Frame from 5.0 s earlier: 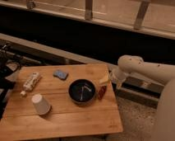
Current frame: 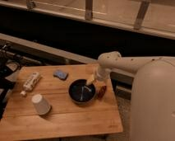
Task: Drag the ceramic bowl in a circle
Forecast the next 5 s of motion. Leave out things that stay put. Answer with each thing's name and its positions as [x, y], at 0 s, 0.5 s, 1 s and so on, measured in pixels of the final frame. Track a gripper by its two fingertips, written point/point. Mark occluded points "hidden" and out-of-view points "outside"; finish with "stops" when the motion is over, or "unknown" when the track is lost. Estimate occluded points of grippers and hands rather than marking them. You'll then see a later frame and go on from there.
dark ceramic bowl: [82, 92] [81, 92] [79, 92] [77, 92] [76, 91] [74, 91] [72, 91] [71, 91] [69, 91] [68, 91] [66, 91]
robot's right gripper: [88, 84]/[104, 83] [87, 84]/[103, 83] [81, 83]/[96, 81] [80, 86]/[95, 83] [81, 90]/[95, 88] [85, 89]/[91, 88] [85, 88]/[86, 87] [80, 88]/[81, 88] [78, 87]/[79, 86] [77, 85]/[78, 85] [76, 84]/[77, 84]

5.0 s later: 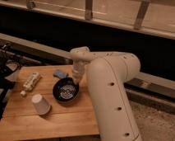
dark ceramic bowl: [66, 91] [67, 90] [67, 89] [68, 88] [69, 88] [70, 87] [70, 86] [71, 85] [72, 85] [73, 84] [73, 83]
robot's right gripper: [76, 84]/[77, 84] [79, 81]/[80, 81] [91, 79]/[93, 80] [92, 81]/[93, 81] [83, 80]/[84, 80] [82, 83]/[83, 83] [79, 84]/[80, 84] [88, 84]/[89, 84] [98, 84]/[99, 84] [92, 83]/[93, 83] [85, 83]/[86, 84]

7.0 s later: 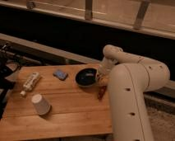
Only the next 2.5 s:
dark ceramic bowl: [87, 78] [77, 79] [70, 81] [65, 84] [61, 86] [60, 86]
small blue packet: [60, 75] [60, 75] [59, 74] [58, 73] stops
robot's right gripper: [97, 82]/[98, 83] [88, 82]/[89, 82] [78, 82]/[79, 82] [76, 86]/[77, 86] [72, 86]/[75, 87] [70, 87]/[76, 88]

